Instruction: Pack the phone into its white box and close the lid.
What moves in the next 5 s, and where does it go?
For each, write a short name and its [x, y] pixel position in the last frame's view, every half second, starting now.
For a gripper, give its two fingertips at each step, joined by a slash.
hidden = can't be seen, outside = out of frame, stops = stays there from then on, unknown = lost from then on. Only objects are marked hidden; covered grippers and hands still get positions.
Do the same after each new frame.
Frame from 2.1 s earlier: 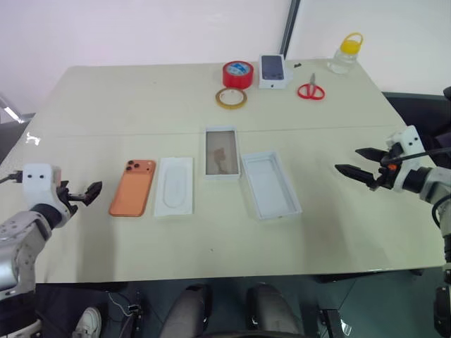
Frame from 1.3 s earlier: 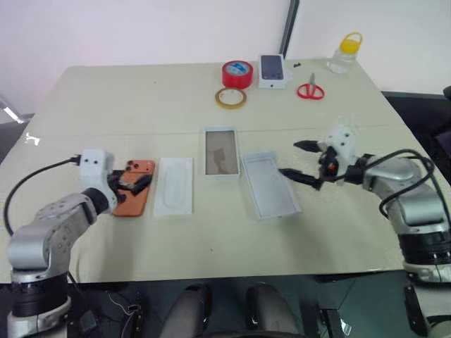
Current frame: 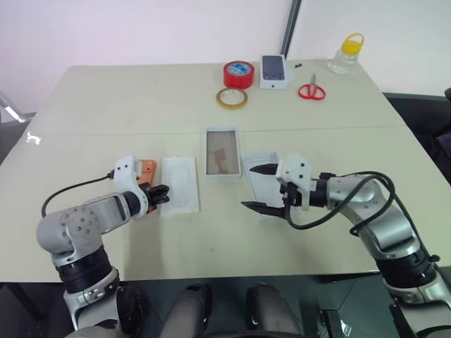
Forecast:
white insert tray: [180, 185] [168, 167] [164, 158] [165, 152] [174, 153] [191, 166] [204, 177] [211, 187] stops
white box base with brown interior: [222, 153] [222, 153] [222, 153] [219, 169] [215, 187] [214, 188] [212, 188] stops
left gripper: [169, 188]/[168, 196] [156, 170]/[154, 175] [152, 161]/[151, 168] [153, 155]/[151, 162] [162, 156]/[159, 163] [183, 166]/[176, 175] [200, 173]/[187, 184] [201, 175]/[186, 186] [185, 187]/[169, 189] [169, 199]/[152, 192] [160, 199]/[143, 193]
right gripper: [241, 203]/[249, 170] [225, 196]/[235, 163] [214, 195]/[219, 168] [215, 201]/[217, 190] [215, 229]/[214, 203] [224, 215]/[225, 192] [231, 207]/[233, 185] [232, 199]/[235, 178] [219, 199]/[222, 185] [207, 199]/[208, 192] [195, 199]/[195, 195]

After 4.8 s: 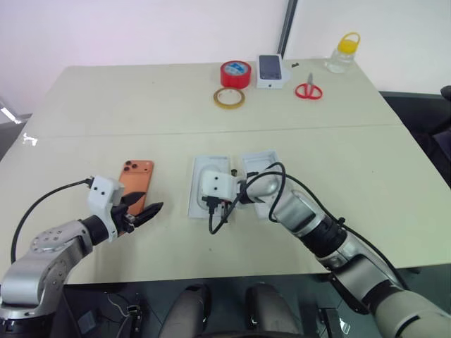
orange phone: [133, 188] [135, 188] [137, 189] [157, 189] [158, 188] [158, 189] [157, 191] [149, 181] [151, 163] [195, 174] [214, 181]
left gripper: [163, 203]/[146, 193] [155, 193]/[138, 193] [147, 183]/[130, 193] [169, 188]/[151, 198] [168, 187]/[155, 196] [162, 190]/[156, 196] [161, 194]/[156, 198] [153, 185]/[149, 190] [154, 169]/[149, 175] [196, 179]/[191, 184] [215, 185]/[209, 190]
right gripper: [202, 200]/[202, 196] [184, 199]/[184, 194] [166, 197]/[166, 193] [170, 199]/[170, 195] [169, 199]/[170, 195] [171, 197]/[172, 193] [175, 194]/[175, 190] [181, 186]/[182, 182] [198, 165]/[199, 163] [233, 166]/[234, 164] [249, 167]/[250, 165]

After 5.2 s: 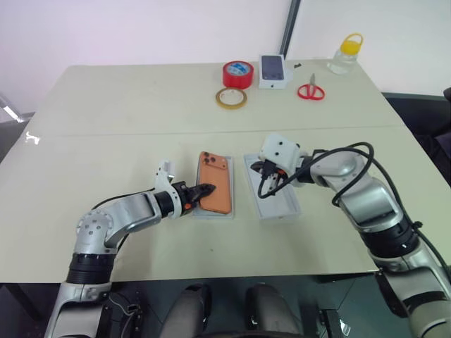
orange phone: [215, 182] [214, 184] [212, 185] [213, 185] [214, 186] [217, 187] [249, 194] [273, 201] stops
white insert tray: [214, 187] [213, 187] [212, 187] [213, 187] [214, 187] [217, 188] [249, 196] [273, 202] stops
white box base with brown interior: [214, 188] [213, 188] [212, 188] [213, 188] [214, 189] [217, 189] [249, 196] [273, 203] stops
white box lid with orange phone picture: [271, 185] [271, 185] [271, 185] [271, 185] [273, 185] [275, 185] [302, 189] [323, 191] stops
left gripper: [216, 187]/[210, 191] [223, 179]/[205, 192] [216, 190]/[206, 197] [199, 180]/[195, 184] [193, 175]/[189, 179] [199, 184]/[197, 186] [230, 194]/[227, 196] [253, 201]/[250, 202] [254, 204]/[251, 204] [225, 194]/[222, 196] [224, 213]/[221, 214]
right gripper: [250, 168]/[252, 165] [250, 168]/[252, 166] [248, 169]/[249, 167] [247, 169]/[248, 167] [242, 177]/[244, 174] [235, 189]/[236, 186] [266, 194]/[266, 191] [290, 204]/[290, 200] [292, 205]/[292, 201] [299, 201]/[314, 180] [304, 206]/[320, 195]

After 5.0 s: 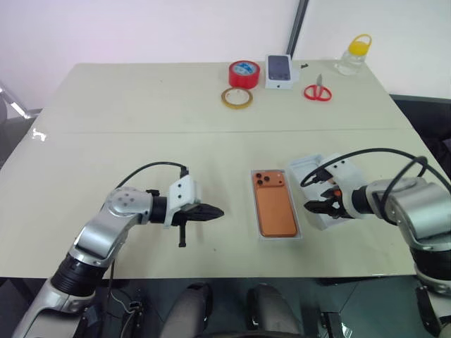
white box lid with orange phone picture: [326, 191] [313, 174] [271, 167] [232, 193] [251, 196] [264, 199] [271, 200] [274, 201] stops
left gripper: [224, 213]/[221, 214] [221, 211]/[217, 213] [216, 189]/[213, 191] [224, 182]/[221, 184] [230, 189]/[226, 191] [227, 194]/[223, 195] [236, 198]/[232, 199] [247, 200]/[244, 201] [252, 200]/[249, 202] stops
right gripper: [304, 206]/[320, 195] [304, 187]/[311, 189] [264, 174]/[268, 177] [226, 191]/[230, 194] [258, 186]/[261, 187] [288, 190]/[291, 188] [293, 194]/[296, 191] [295, 195]/[297, 192] [297, 197]/[298, 194] stops

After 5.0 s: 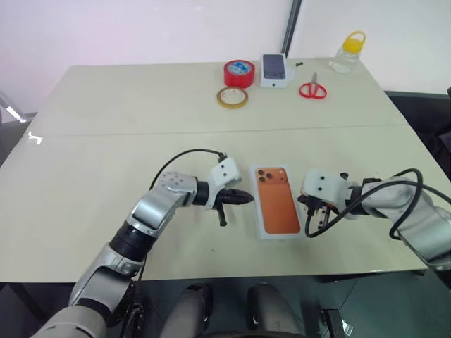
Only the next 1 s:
left gripper: [254, 198]/[251, 199] [256, 188]/[253, 190] [264, 183]/[261, 184]
right gripper: [297, 199]/[299, 196] [293, 209]/[295, 207] [286, 225]/[288, 223]

